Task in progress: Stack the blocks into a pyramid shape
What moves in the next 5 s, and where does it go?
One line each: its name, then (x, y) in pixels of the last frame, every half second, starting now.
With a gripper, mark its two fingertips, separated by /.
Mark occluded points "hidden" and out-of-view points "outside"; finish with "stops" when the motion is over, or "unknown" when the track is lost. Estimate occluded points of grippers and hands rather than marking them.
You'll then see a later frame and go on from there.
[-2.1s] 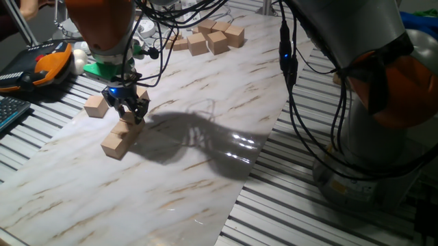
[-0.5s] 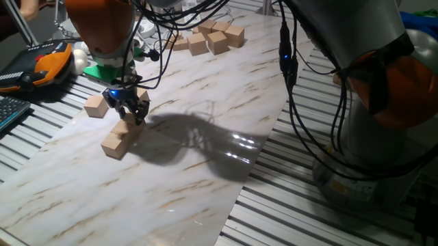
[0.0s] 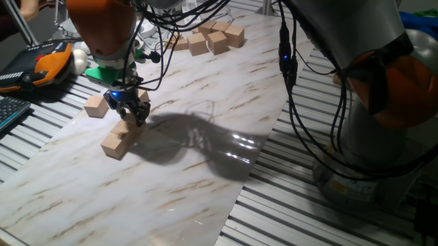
gripper: (125, 118)/(138, 123) (121, 115)/(140, 123) (121, 114)/(140, 121) (117, 110)/(139, 118) (105, 108)/(130, 117) (102, 112)/(129, 118) (105, 115)/(131, 123) (107, 116)/(131, 126) (108, 117)/(132, 127) (110, 122)/(134, 131) (110, 123)/(134, 132)

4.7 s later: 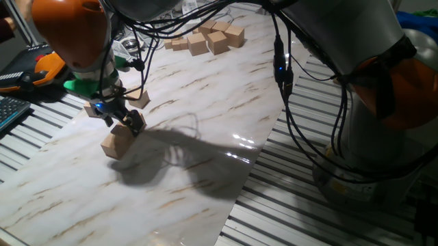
gripper: (111, 123)/(134, 132) (110, 123)/(134, 133) (113, 126)/(135, 135) (118, 130)/(131, 135) (118, 130)/(131, 135) (118, 130)/(131, 135) (118, 130)/(131, 135) (117, 129)/(130, 134) (116, 128)/(129, 133) stops

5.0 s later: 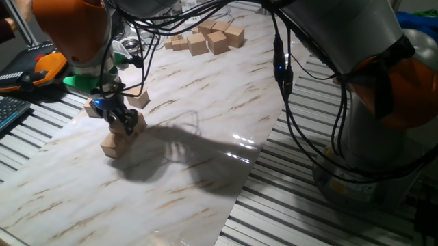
wooden cube: (121, 128) (119, 126) (118, 124) (117, 123) (114, 122) (112, 123) (112, 126) (112, 129) stops
gripper: (115, 125)/(128, 130) (113, 124)/(127, 128) (112, 121)/(125, 126) (111, 120)/(125, 125) (108, 117)/(122, 122) (103, 119)/(117, 124) (104, 121)/(118, 127) (106, 123)/(119, 129) stops

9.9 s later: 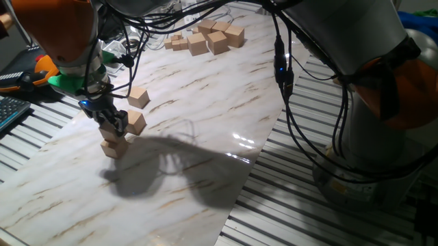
gripper: (106, 126)/(119, 132) (105, 126)/(119, 131) (105, 126)/(119, 131) (105, 126)/(119, 132) (99, 122)/(123, 131) (98, 119)/(124, 129) (96, 112)/(122, 121) (96, 102)/(124, 109) (99, 97)/(125, 103) (103, 101)/(119, 105) (104, 104)/(110, 105)

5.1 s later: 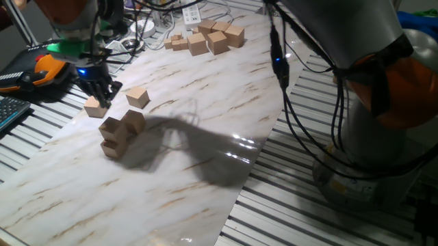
wooden cube: (96, 107) (96, 107) (96, 107) (96, 107) (96, 107) (101, 108) (107, 109) (112, 110) stops
gripper: (104, 104)/(109, 105) (100, 104)/(100, 104) (97, 105)/(97, 105) (96, 106)/(96, 106) (97, 106)/(97, 106) (94, 106)/(94, 106) (96, 103)/(96, 103) (95, 104)/(95, 104) (95, 104)/(95, 104) (90, 105)/(90, 105) (95, 103)/(95, 103)

